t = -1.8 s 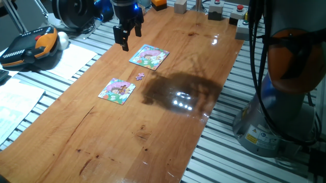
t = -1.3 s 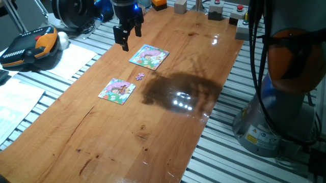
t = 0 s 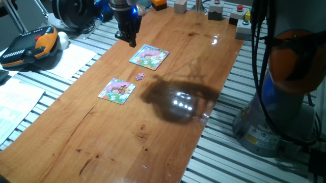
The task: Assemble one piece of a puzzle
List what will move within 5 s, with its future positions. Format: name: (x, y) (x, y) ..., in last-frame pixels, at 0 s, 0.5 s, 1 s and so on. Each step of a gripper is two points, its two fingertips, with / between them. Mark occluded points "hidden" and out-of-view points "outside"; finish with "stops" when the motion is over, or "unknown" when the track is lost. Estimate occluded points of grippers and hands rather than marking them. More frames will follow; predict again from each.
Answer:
gripper: (133, 45)/(133, 44) (133, 44)/(133, 44) (133, 45)/(133, 45) (132, 45)/(132, 45) (132, 48)/(132, 48) (132, 50)/(132, 50) (132, 51)/(132, 51) (134, 53)/(134, 53) (135, 57)/(135, 57) (137, 57)/(137, 57) (139, 58)/(139, 58)

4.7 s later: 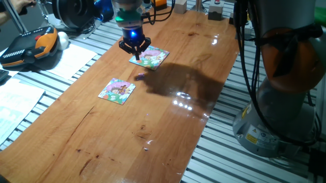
gripper: (137, 57)/(137, 57) (139, 58)/(139, 58) (139, 59)/(139, 59) (139, 59)/(139, 59) (139, 59)/(139, 59) (137, 59)/(137, 59) (136, 60)/(138, 60) (137, 60)/(139, 60) (136, 60)/(141, 61) (134, 62)/(144, 65) (133, 64)/(143, 67)

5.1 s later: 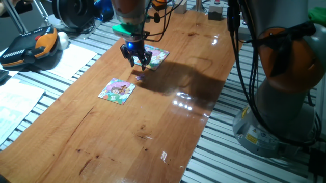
gripper: (133, 65)/(143, 68) (134, 67)/(143, 70) (135, 69)/(142, 71) (135, 69)/(142, 71) (135, 69)/(144, 72) (135, 70)/(144, 74) stops

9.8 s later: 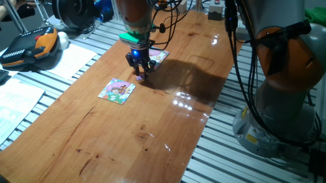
small pink puzzle piece: (140, 77) (140, 77) (140, 76) (139, 76) (138, 76) (137, 76) (136, 76) (135, 77) (134, 77) (133, 78) (132, 78)
gripper: (138, 74)/(145, 76) (138, 73)/(145, 76) (138, 73)/(144, 75) (137, 72)/(143, 74) (136, 71)/(142, 73) (135, 71)/(141, 72) (134, 71)/(140, 72) (133, 72)/(139, 73) (132, 72)/(139, 73) (130, 74)/(136, 74) (128, 75)/(135, 74)

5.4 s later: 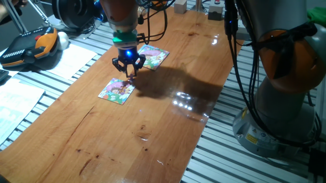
small pink puzzle piece: (131, 78) (130, 79) (130, 79) (128, 81) (126, 84) (124, 86) (123, 87) stops
gripper: (127, 75)/(134, 74) (128, 75)/(134, 75) (128, 74)/(134, 75) (128, 75)/(134, 76) (126, 79)/(131, 81) (123, 80)/(128, 83) (122, 81)/(128, 84) stops

